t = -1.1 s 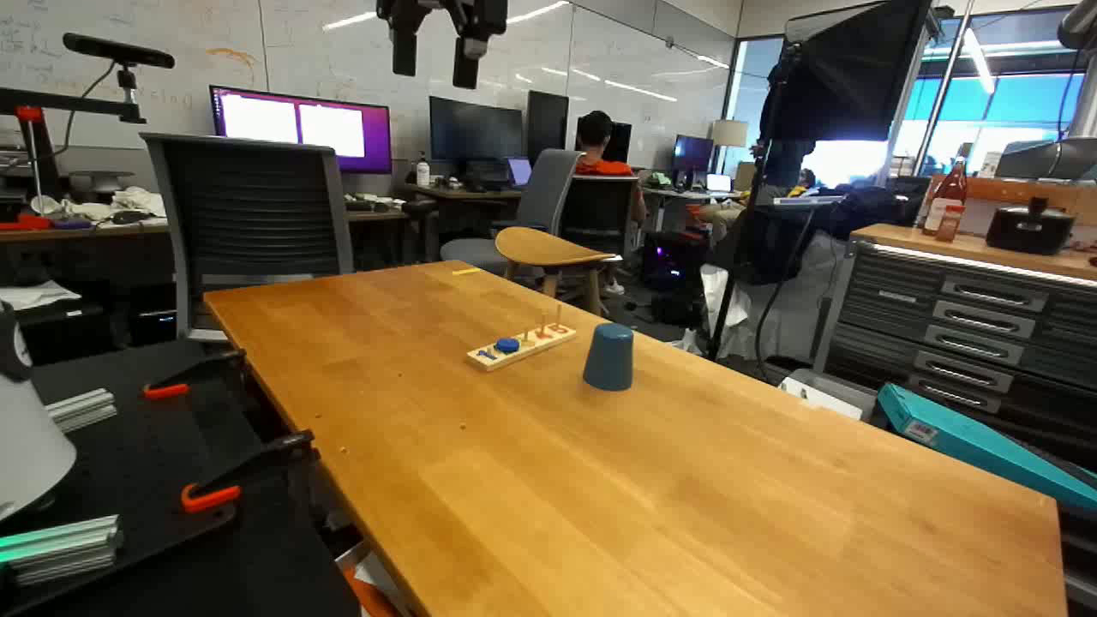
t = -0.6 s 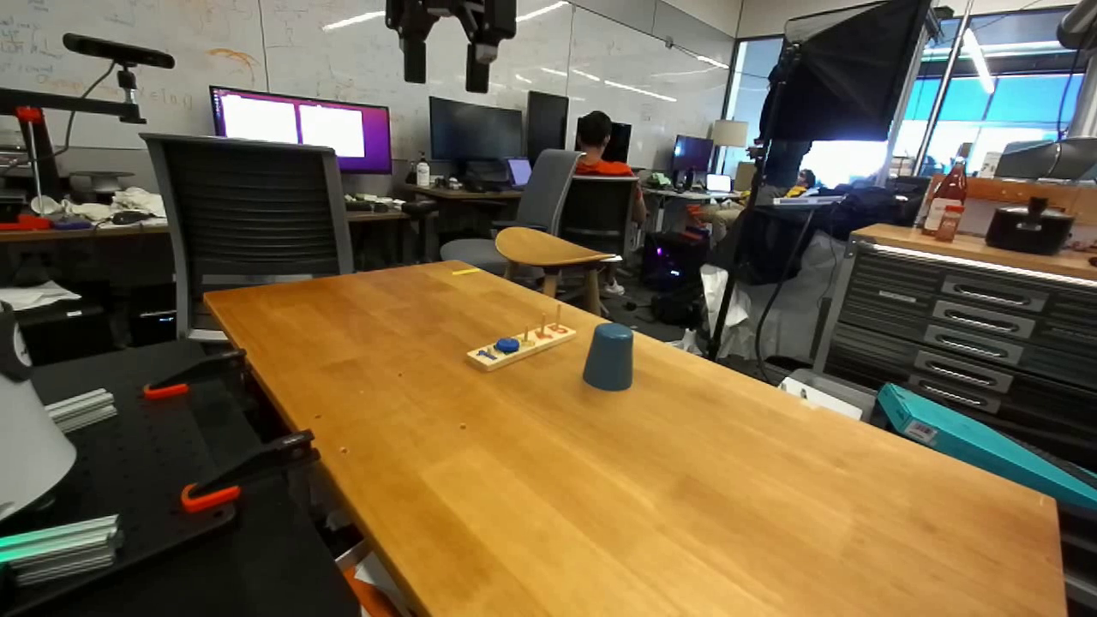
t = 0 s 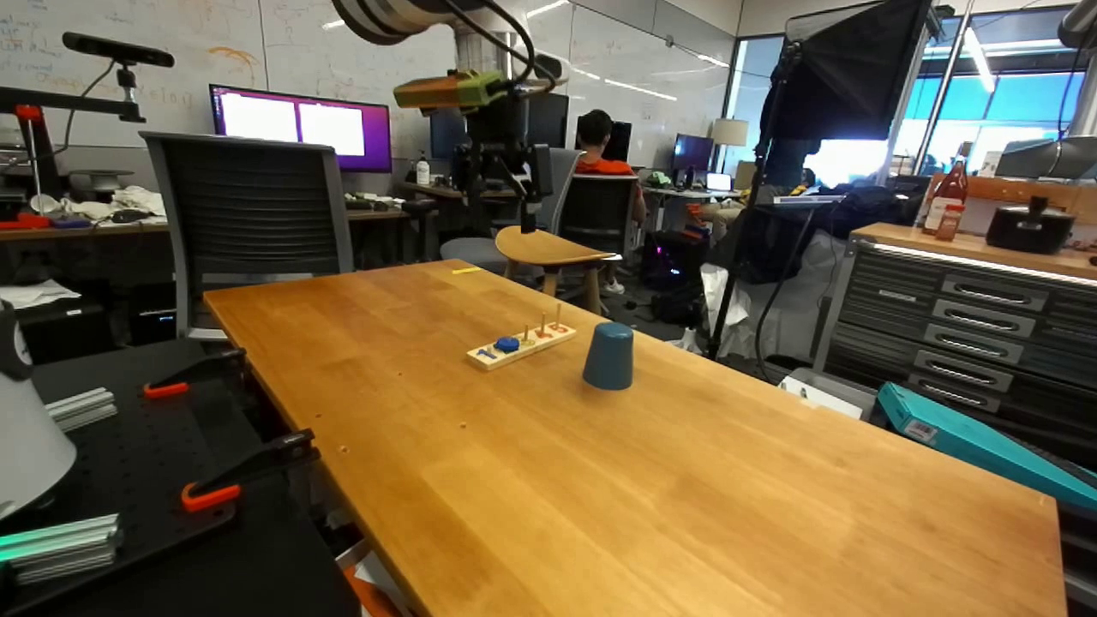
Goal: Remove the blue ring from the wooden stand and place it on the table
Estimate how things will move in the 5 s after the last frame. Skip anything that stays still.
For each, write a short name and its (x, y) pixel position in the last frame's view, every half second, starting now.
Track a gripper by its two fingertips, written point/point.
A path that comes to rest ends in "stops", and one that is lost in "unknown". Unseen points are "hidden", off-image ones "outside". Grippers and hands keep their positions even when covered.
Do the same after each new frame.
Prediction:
blue ring: (507, 344) (507, 344) (507, 344) (507, 344) (507, 344) (507, 344) (507, 344) (508, 345) (510, 346) (529, 331) (551, 314)
gripper: (528, 232)/(479, 226) (549, 293)/(505, 282) (541, 321)/(499, 308) (517, 335)/(477, 320) (512, 343)/(472, 329) (513, 344)/(474, 330) (514, 345)/(486, 335) (528, 344)/(489, 331) (520, 353)/(500, 346) (524, 348)/(505, 341) (558, 316)/(539, 311)

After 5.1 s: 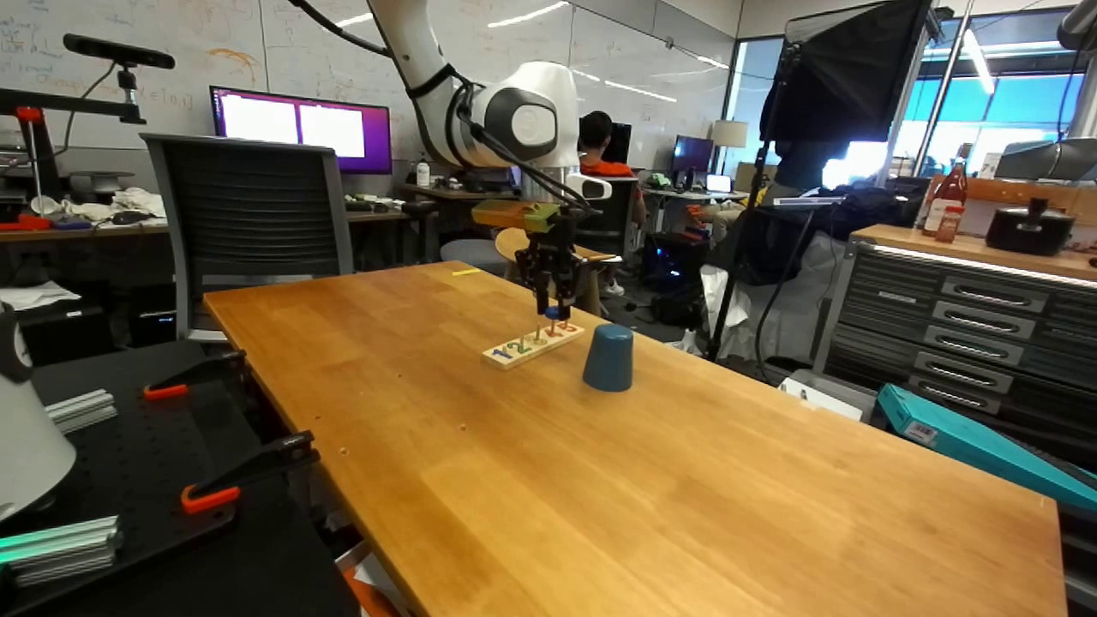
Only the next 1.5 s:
blue ring: (554, 312) (556, 355) (542, 381) (542, 381)
gripper: (563, 318)/(544, 313) (564, 365)/(545, 357) (556, 364)/(523, 351) (564, 243)/(522, 237)

